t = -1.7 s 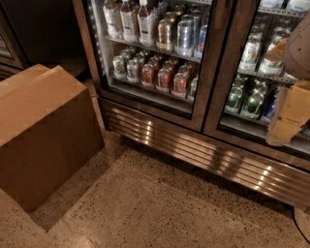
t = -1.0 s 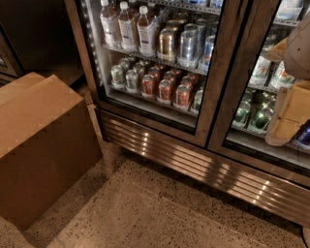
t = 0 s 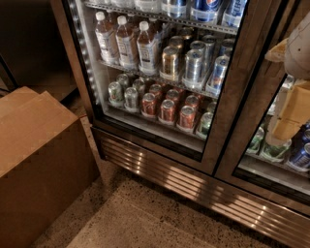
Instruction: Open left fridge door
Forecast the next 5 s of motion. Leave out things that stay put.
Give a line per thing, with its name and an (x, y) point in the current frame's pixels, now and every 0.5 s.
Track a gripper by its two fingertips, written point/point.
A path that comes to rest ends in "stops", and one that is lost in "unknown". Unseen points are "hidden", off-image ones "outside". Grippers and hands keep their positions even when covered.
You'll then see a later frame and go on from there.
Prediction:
gripper: (266, 57)/(274, 143) (265, 57)/(273, 143) (254, 72)/(263, 152) (243, 86)/(252, 162) (243, 86)/(250, 161) (254, 85)/(245, 159) (262, 89)/(236, 157) (267, 94)/(232, 156) (270, 95)/(240, 155) (273, 97)/(248, 155) (270, 97)/(247, 153)

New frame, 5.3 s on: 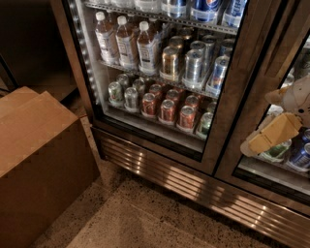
gripper: (266, 97)/(244, 152) (267, 103)/(246, 162) (267, 106)/(251, 166) (263, 108)/(259, 166) (260, 114)/(263, 174) (256, 117)/(259, 186) (242, 118)/(246, 193) (231, 119)/(236, 198) (223, 120)/(231, 201) (218, 122)/(230, 202) (215, 124)/(235, 202)

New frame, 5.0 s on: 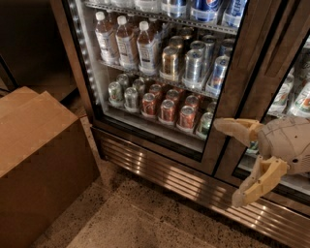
steel-framed glass fridge door: (166, 72) (166, 72) (166, 72) (166, 72) (168, 74) (157, 77) (119, 80) stops
gripper: (215, 124)/(235, 202) (221, 123)/(231, 204) (222, 122)/(227, 207) (223, 121)/(223, 209) (224, 120)/(221, 211) (225, 119)/(219, 212) (225, 119)/(220, 212) (226, 116)/(220, 210) (232, 106)/(224, 207) (240, 92)/(230, 205) (234, 83)/(223, 200)

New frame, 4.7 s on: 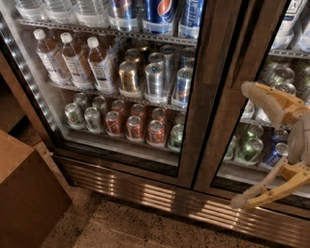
gripper: (243, 87)/(232, 204) (230, 81)/(218, 198) (217, 74)/(204, 192) (208, 70)/(194, 187) (212, 58)/(195, 170) (213, 52)/(194, 155) (207, 67)/(188, 162) (201, 67)/(186, 156) (204, 68)/(191, 153) (211, 67)/(196, 150) (213, 60)/(197, 139)

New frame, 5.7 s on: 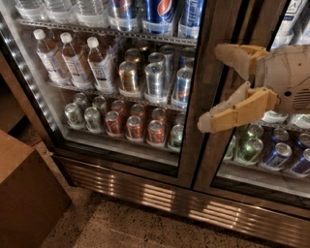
steel-framed glass fridge door: (119, 80) (119, 80) (119, 80) (119, 80) (165, 79) (165, 79) (165, 79) (165, 79) (157, 81) (147, 83) (125, 86)
gripper: (217, 51)/(200, 125) (223, 51)/(205, 124) (230, 51)/(210, 123) (235, 51)/(210, 123) (265, 54)/(212, 119) (265, 54)/(208, 107) (265, 54)/(208, 90) (264, 54)/(216, 79) (247, 60)/(216, 76) (220, 69)/(211, 76) (211, 72)/(209, 77)

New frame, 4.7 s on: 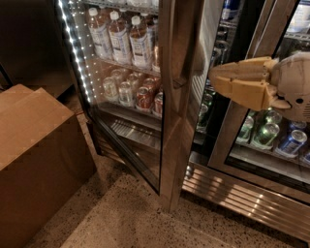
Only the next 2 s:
steel-framed glass fridge door: (143, 83) (125, 86) (124, 87) (122, 87) (120, 88)
gripper: (212, 72)/(210, 77) (211, 72)/(209, 77) (211, 72)/(209, 77) (215, 66)/(204, 88) (218, 61)/(200, 100)

